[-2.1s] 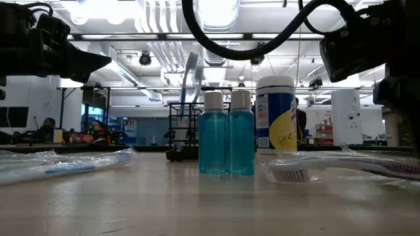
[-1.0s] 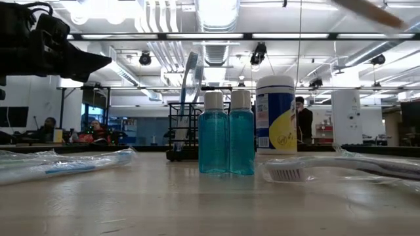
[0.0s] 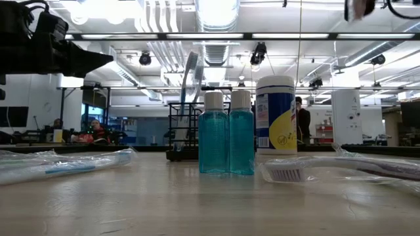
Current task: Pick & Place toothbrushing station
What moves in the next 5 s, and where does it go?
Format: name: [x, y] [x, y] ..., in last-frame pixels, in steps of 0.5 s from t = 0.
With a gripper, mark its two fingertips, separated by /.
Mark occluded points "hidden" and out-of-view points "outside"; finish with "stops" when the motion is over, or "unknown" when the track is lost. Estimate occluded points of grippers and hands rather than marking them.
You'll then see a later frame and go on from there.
wrapped orange toothbrush: [359, 4] [373, 9] [375, 19] [363, 10] hidden [242, 13] [238, 39] [233, 65] [230, 83] [232, 90] [233, 98]
robot's right gripper: outside outside [375, 16]/[373, 17] outside outside [232, 15]/[232, 15] [233, 41]/[233, 42] [230, 66]/[230, 67] [226, 83]/[226, 84] [231, 96]/[230, 96] [230, 98]/[229, 99]

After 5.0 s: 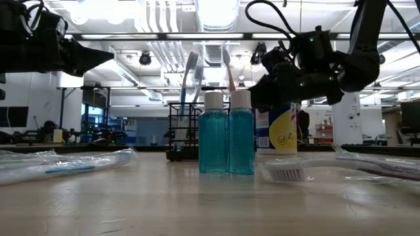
wrapped orange toothbrush: [233, 98] [234, 103] [234, 108] [235, 113] stops
robot's left gripper: [110, 59]/[110, 59] [110, 59]/[110, 59] [110, 59]/[110, 59] [110, 59]/[110, 58] [110, 59]/[110, 59] [110, 63]/[110, 63] [110, 70]/[110, 70] stops
robot's right gripper: [230, 98]/[229, 99] [230, 93]/[229, 96] [243, 39]/[240, 45] [293, 15]/[293, 16] [314, 33]/[314, 33] [317, 52]/[317, 52] [317, 55]/[317, 55] [324, 21]/[324, 21] outside [333, 46]/[319, 66] [338, 125]/[321, 125]

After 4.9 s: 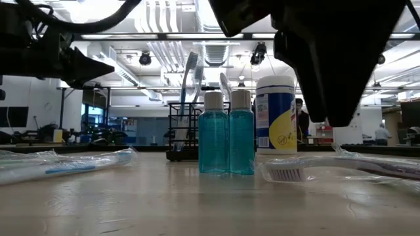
wrapped purple toothbrush: [348, 168] [352, 168] [354, 168] [329, 76] hidden hidden hidden [318, 17] [326, 31] [333, 43] [334, 25]
robot's left gripper: [110, 72]/[110, 71] [110, 72]/[110, 71] [110, 72]/[110, 71] [110, 72]/[110, 72] [110, 69]/[110, 69] [109, 61]/[109, 61] [110, 54]/[110, 53] [109, 49]/[109, 49] [110, 51]/[110, 51] stops
robot's right gripper: [341, 121]/[322, 120] [358, 179]/[339, 167] [356, 193]/[340, 184] [312, 101]/[311, 101] outside outside outside outside [341, 1]/[341, 2] [337, 27]/[337, 27] [337, 26]/[337, 27]

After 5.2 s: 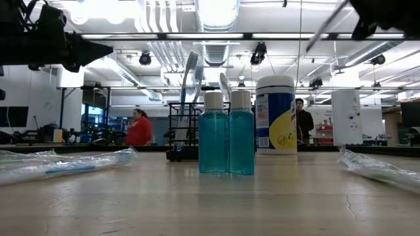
wrapped purple toothbrush: [335, 13] [275, 10] [234, 26] [239, 57] [229, 100] [232, 101] [232, 101] [231, 105] stops
robot's right gripper: outside outside [230, 4]/[230, 4] [237, 34]/[237, 34] [222, 82]/[222, 82] [217, 85]/[217, 85] [227, 86]/[227, 86] [228, 88]/[229, 91] [253, 23]/[250, 32] [315, 3]/[314, 4] [332, 28]/[332, 28]

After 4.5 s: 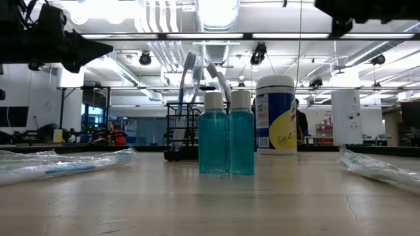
wrapped green toothbrush: [28, 160] [28, 160] [28, 160] [28, 160] [28, 160] [28, 160] [28, 160] [27, 160] [30, 144] [57, 73] [113, 8]
robot's left gripper: [109, 52]/[109, 52] [110, 59]/[110, 59] [103, 24]/[103, 24] [108, 2]/[108, 2] [93, 56]/[93, 56] [39, 96]/[38, 93] [17, 131]/[24, 122] [4, 172]/[7, 173] [7, 163]/[7, 163] [84, 48]/[83, 46] outside
robot's right gripper: [315, 3]/[314, 4] [332, 28]/[332, 28] [332, 43]/[332, 43] stops

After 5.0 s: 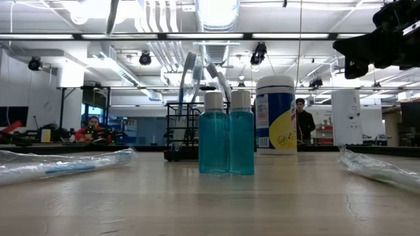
wrapped green toothbrush: [113, 8] [117, 26] [110, 49] [110, 30] [132, 17] [168, 22] [178, 62] [183, 93] [183, 99] [183, 102] [183, 102]
robot's left gripper: outside [115, 6]/[115, 5] [109, 40]/[108, 40] [109, 38]/[108, 37] outside [163, 5]/[163, 5] [177, 43]/[177, 43] [185, 78]/[185, 78] [187, 95]/[187, 95] [184, 86]/[182, 85] [148, 31]/[145, 28]

